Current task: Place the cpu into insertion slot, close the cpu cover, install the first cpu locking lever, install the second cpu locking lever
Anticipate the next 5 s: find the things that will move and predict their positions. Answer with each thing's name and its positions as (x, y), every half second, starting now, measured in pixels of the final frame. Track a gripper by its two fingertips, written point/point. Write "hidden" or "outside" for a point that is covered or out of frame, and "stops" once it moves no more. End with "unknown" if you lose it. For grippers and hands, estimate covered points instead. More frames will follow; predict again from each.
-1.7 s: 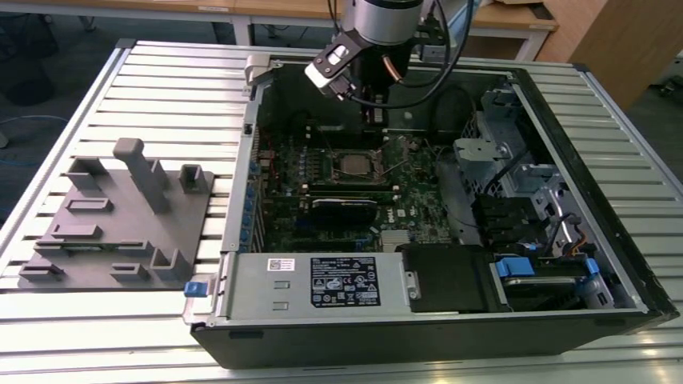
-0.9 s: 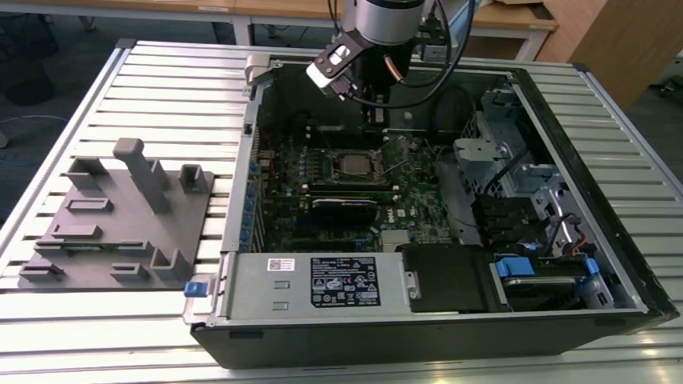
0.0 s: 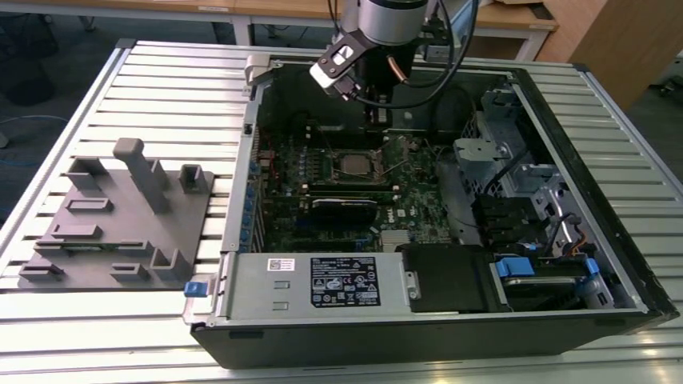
gripper: (370, 146)/(370, 146) (370, 146)/(370, 146) (371, 146)/(371, 146) (371, 146)/(371, 146) (372, 146)/(372, 146) (372, 146)/(372, 146) (373, 146)/(373, 146) (375, 146)/(375, 146) (379, 146)/(379, 146) (383, 146)/(383, 146) (389, 146)/(389, 145)

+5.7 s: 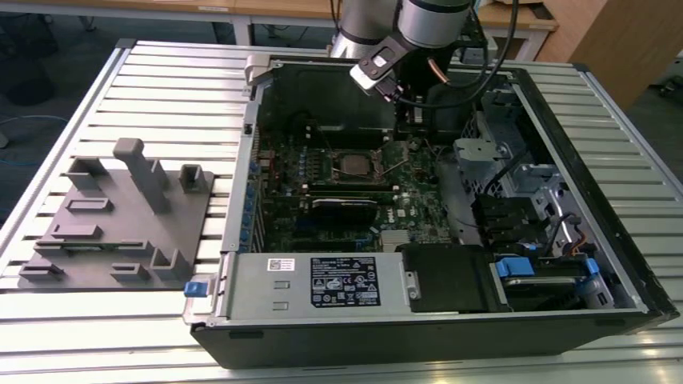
gripper: (397, 145)/(397, 145) (403, 145)/(403, 145) (408, 145)/(408, 145) (412, 145)/(412, 145) (415, 145)/(415, 145) (415, 145)/(415, 145) (416, 145)/(416, 145) (416, 147)/(416, 147) (415, 149)/(415, 149) stops

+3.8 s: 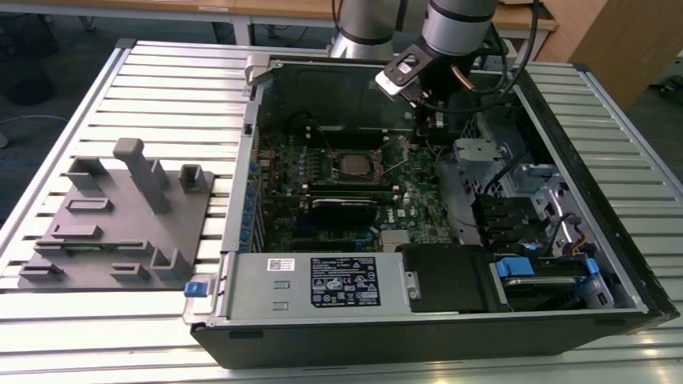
metal CPU socket cover: (393, 156) (393, 155) (393, 155) (393, 155) (391, 153) (388, 151) (384, 149) (381, 149) (377, 148) (369, 153) (355, 164)
gripper: (415, 148)/(415, 148) (415, 151)/(415, 151) (414, 153)/(414, 153) (414, 153)/(414, 153) (409, 153)/(409, 153) (403, 153)/(403, 153) (397, 153)/(397, 153) (392, 153)/(392, 153) (387, 153)/(387, 153) (382, 153)/(382, 153) (380, 153)/(380, 153)

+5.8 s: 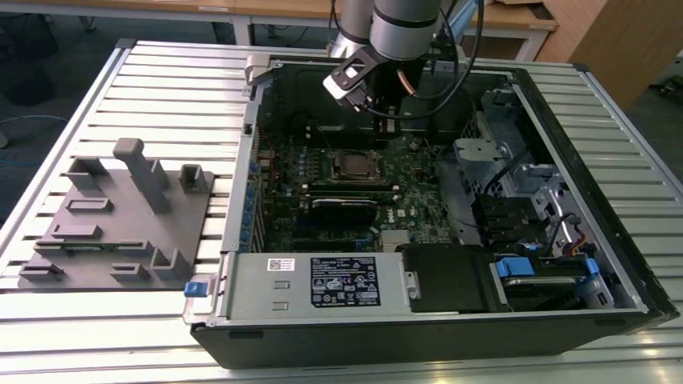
gripper: (377, 153)/(377, 153) (377, 153)/(377, 153) (375, 153)/(375, 153) (373, 155)/(373, 155) (371, 157)/(371, 157) (367, 158)/(367, 158) stops

